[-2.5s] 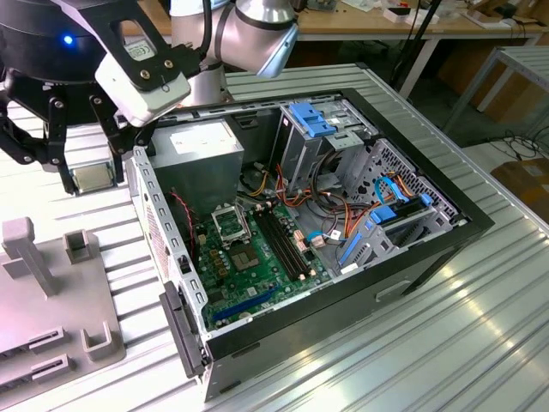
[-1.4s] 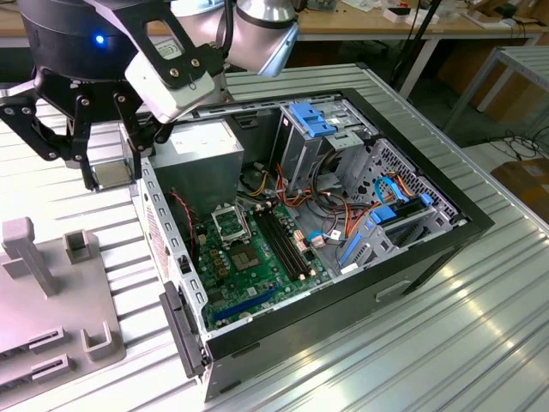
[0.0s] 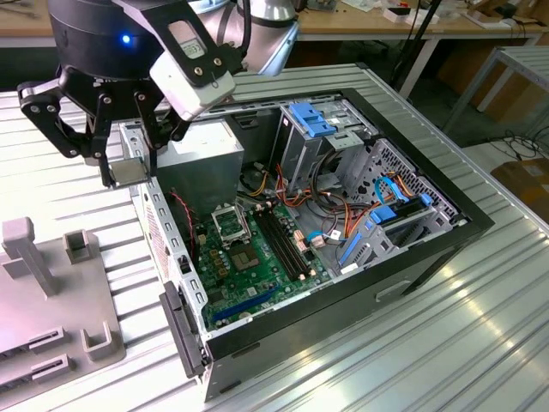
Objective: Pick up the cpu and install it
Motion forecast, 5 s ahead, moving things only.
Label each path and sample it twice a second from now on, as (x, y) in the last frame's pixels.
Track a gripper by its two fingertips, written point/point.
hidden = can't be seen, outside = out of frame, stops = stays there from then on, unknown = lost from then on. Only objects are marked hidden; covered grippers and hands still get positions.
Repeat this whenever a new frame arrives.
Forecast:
silver CPU chip: (128, 172) (134, 171) (140, 170) (145, 169) (151, 168) (160, 166) (162, 165) (163, 165) (166, 164) (169, 164) (171, 165)
gripper: (148, 171)/(110, 178) (153, 170)/(115, 177) (158, 169)/(121, 176) (164, 168)/(126, 175) (170, 167)/(134, 174) (178, 165)/(142, 172) (180, 165)/(144, 172) (180, 165)/(145, 172) (183, 164)/(148, 171) (187, 164)/(152, 170) (188, 164)/(153, 171)

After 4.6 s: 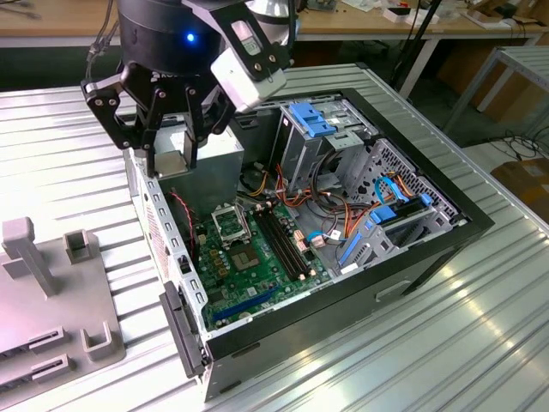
silver CPU chip: (170, 164) (171, 165) (183, 164) (203, 161) (214, 159) (223, 157) (236, 155) (250, 153) (253, 152) (256, 152) (259, 152)
gripper: (187, 163)/(152, 170) (188, 164)/(153, 171) (193, 165)/(158, 171) (216, 160)/(184, 167) (228, 158)/(197, 164) (237, 157)/(207, 162) (251, 154)/(222, 160) (262, 152)/(234, 158) (269, 151)/(242, 156) stops

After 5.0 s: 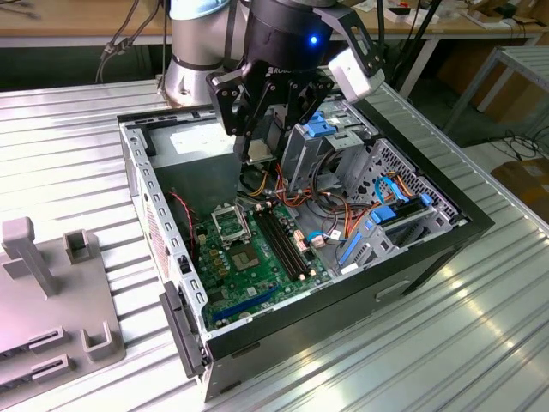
silver CPU chip: (259, 152) (259, 152) (258, 155) (257, 159) (258, 164) (259, 169) (260, 174) (260, 181) (260, 188) (261, 194) (260, 201)
gripper: (269, 151)/(242, 156) (269, 151)/(242, 156) (269, 151)/(242, 156) (268, 158)/(240, 163) (266, 164)/(239, 169) (268, 169)/(242, 174) (269, 174)/(244, 179) (270, 182)/(245, 188) (271, 189)/(246, 195) (270, 195)/(245, 201) (268, 201)/(244, 207)

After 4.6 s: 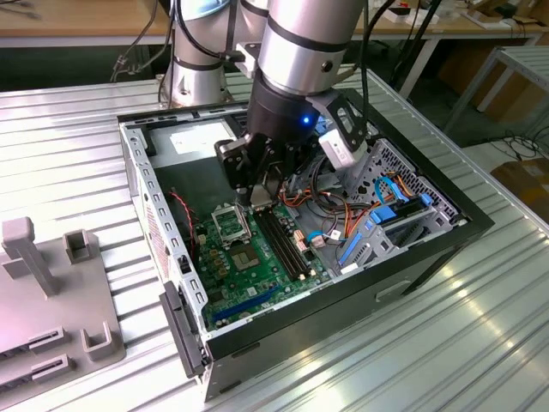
silver CPU chip: (261, 196) (260, 203) (259, 210) (258, 216) (258, 221) (256, 226) (254, 231) (251, 237) (251, 242) (251, 246) (250, 249)
gripper: (269, 196)/(245, 202) (268, 202)/(244, 208) (268, 210)/(244, 217) (267, 215)/(244, 222) (266, 220)/(243, 227) (265, 225)/(242, 232) (264, 230)/(241, 237) (261, 235)/(238, 242) (261, 241)/(239, 248) (260, 244)/(238, 251) (258, 249)/(236, 256)

